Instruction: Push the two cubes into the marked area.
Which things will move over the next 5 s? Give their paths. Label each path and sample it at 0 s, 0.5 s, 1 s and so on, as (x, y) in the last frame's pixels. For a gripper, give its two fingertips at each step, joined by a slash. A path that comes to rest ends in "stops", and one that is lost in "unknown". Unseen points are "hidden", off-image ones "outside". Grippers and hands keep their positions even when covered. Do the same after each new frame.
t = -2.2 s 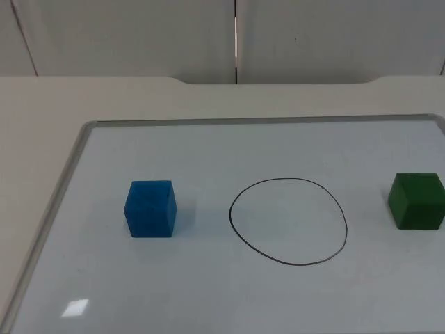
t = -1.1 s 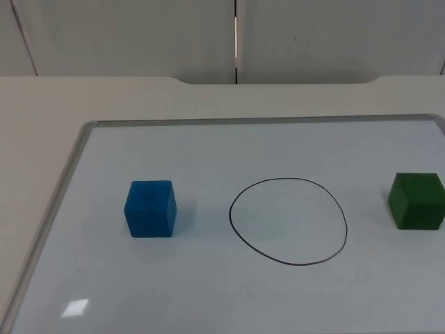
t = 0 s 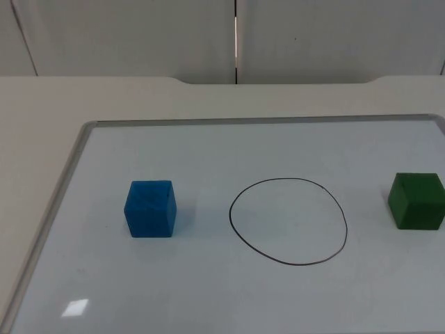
robot's left gripper: outside outside outside outside outside outside outside (18, 115)/(36, 110) (73, 144)/(91, 141) (101, 144)/(101, 144) (88, 204)/(88, 204)

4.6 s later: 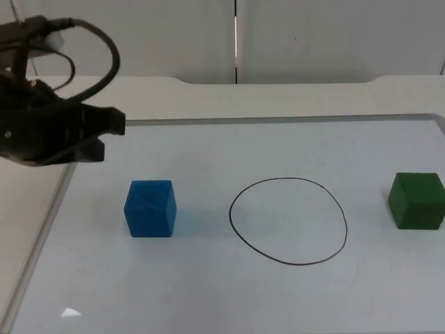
blue cube: (150, 209) (150, 209) (150, 209) (150, 209) (152, 209) (161, 209) (172, 210) (182, 211) (192, 212) (202, 213) (215, 215)
robot's left gripper: (96, 153)/(96, 153) (89, 210)/(89, 210) (98, 211)/(98, 211) (114, 212)/(114, 212) (121, 214)/(121, 214) (136, 217)/(136, 217) (142, 212)/(142, 212) (157, 214)/(157, 214) (162, 208)/(162, 208) (173, 223)/(173, 223) (188, 212)/(188, 212)

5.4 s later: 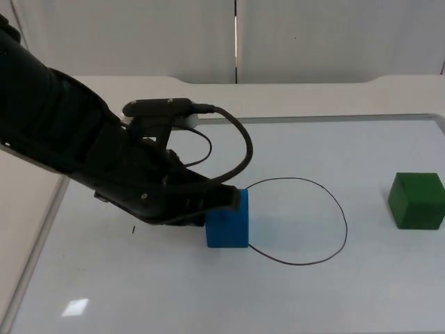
blue cube: (227, 218) (238, 221) (248, 223) (256, 222) (264, 220) (270, 219) stops
robot's left gripper: (202, 219)/(202, 219) (207, 223)/(207, 223) (221, 229)/(221, 229) (227, 232)/(227, 232) (235, 228)/(235, 228) (250, 235)/(250, 235) (239, 225)/(239, 225) (216, 100)/(216, 100) outside outside outside

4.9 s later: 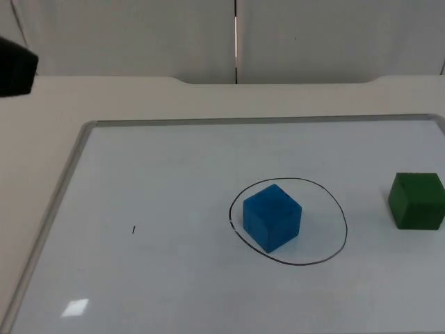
robot's left gripper: (15, 59)/(15, 59) outside outside stops

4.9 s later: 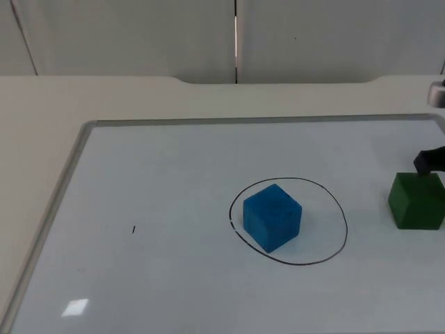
green cube: (417, 201) (407, 202) (402, 203) (398, 204) (386, 201) (371, 197) (357, 193) (350, 193) (337, 194) (318, 196) (309, 198)
robot's right gripper: outside outside (444, 211)/(444, 211) (441, 216)/(441, 216) (426, 217)/(426, 217) (399, 200)/(400, 200) (394, 183)/(395, 183) (389, 183)/(389, 183) (374, 177)/(374, 177) (351, 173)/(351, 173) (342, 174)/(342, 174)

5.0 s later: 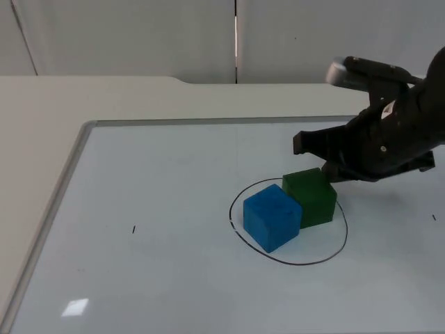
robot's right gripper: (342, 174)/(342, 174) (359, 120)/(359, 120) outside outside stops

